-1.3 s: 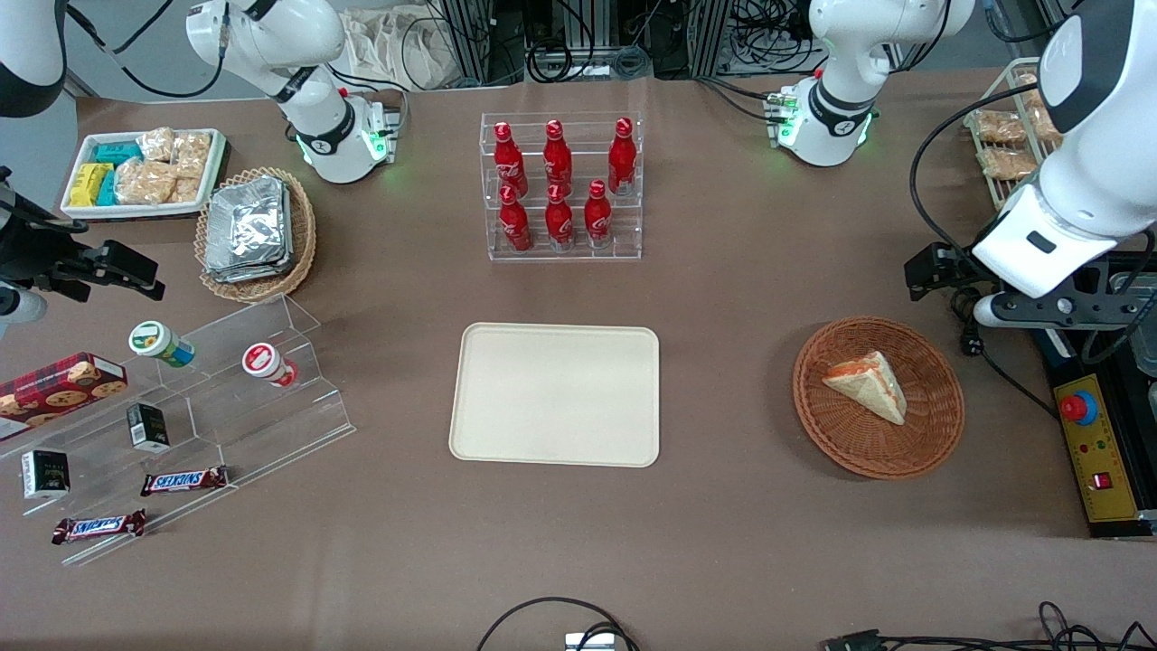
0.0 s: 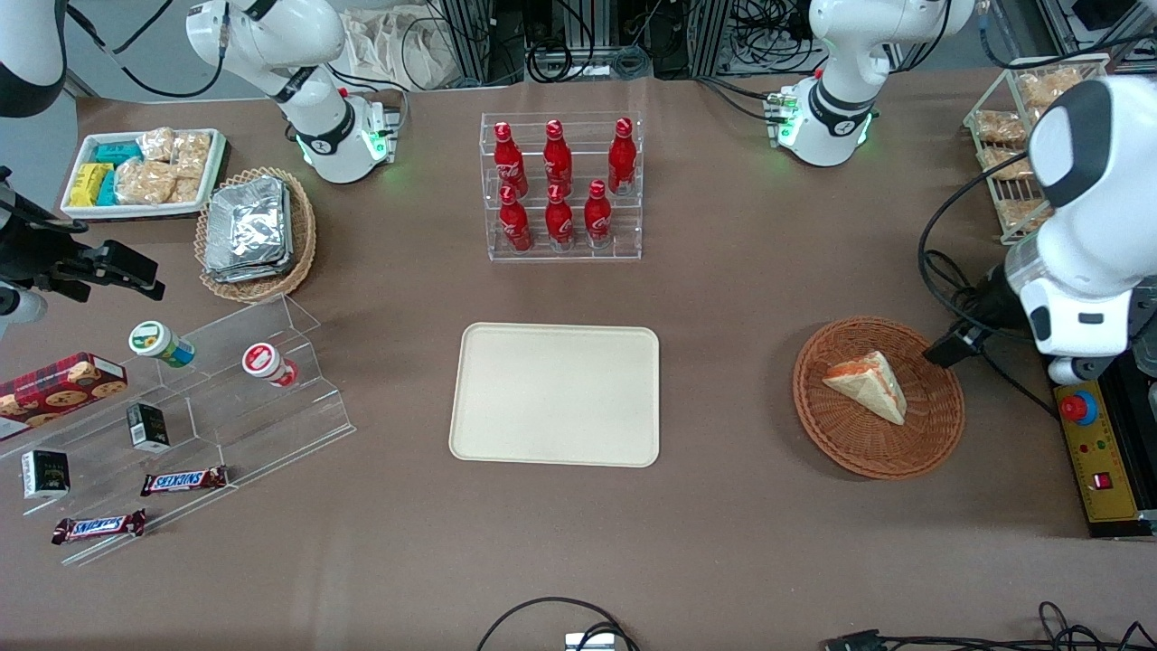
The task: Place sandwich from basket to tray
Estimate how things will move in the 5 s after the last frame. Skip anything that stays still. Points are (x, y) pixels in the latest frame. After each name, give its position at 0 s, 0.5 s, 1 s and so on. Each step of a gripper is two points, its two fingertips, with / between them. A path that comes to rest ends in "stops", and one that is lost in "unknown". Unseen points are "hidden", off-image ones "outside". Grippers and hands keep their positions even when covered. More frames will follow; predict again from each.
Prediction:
gripper: (931, 357)/(971, 314) (888, 392)/(908, 346) (865, 400)/(884, 357) (856, 402)/(876, 360) (859, 404)/(878, 361) (901, 374)/(927, 327) (922, 359)/(953, 310) (890, 385)/(913, 342) (875, 393)/(896, 352) (865, 394)/(886, 353) (866, 385)/(874, 369)

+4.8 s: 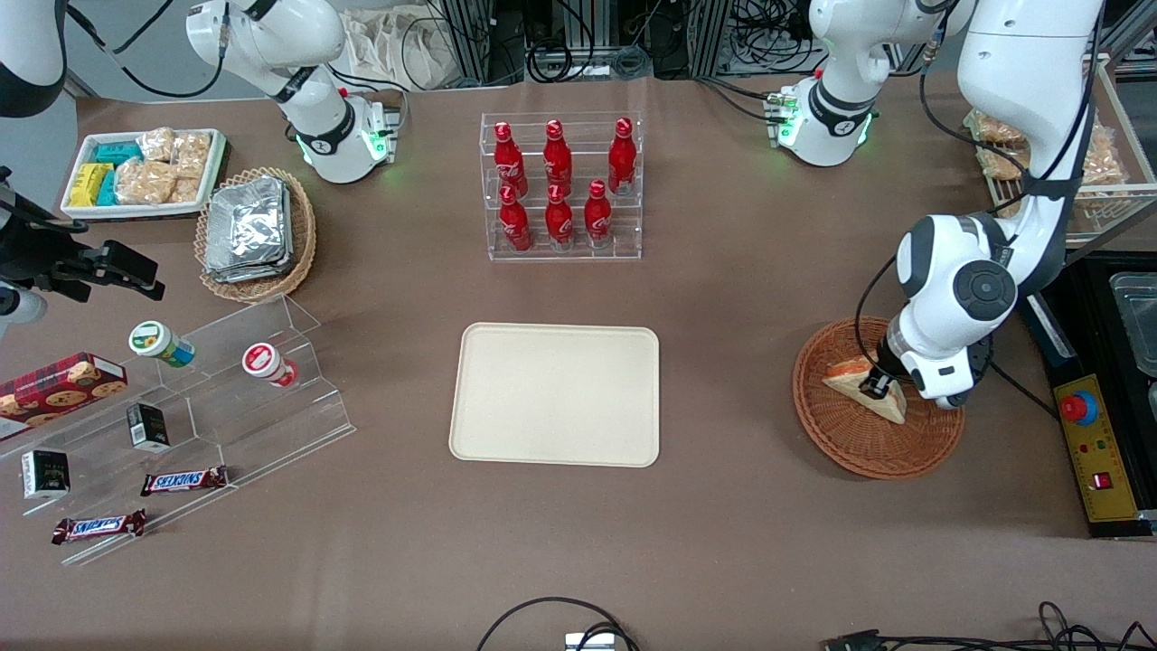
triangular sandwich: (870, 385) (869, 381) (864, 349) (825, 335) (695, 358) (653, 381) (626, 397) stops
gripper: (865, 389)/(878, 363) (868, 375)/(876, 363) (868, 327)/(879, 321) (824, 297)/(837, 294) (696, 314)/(708, 315) (638, 359)/(648, 360) (631, 376)/(640, 377) (619, 385)/(651, 388) (620, 381)/(676, 378) (761, 346)/(831, 342) (892, 299)/(966, 302)

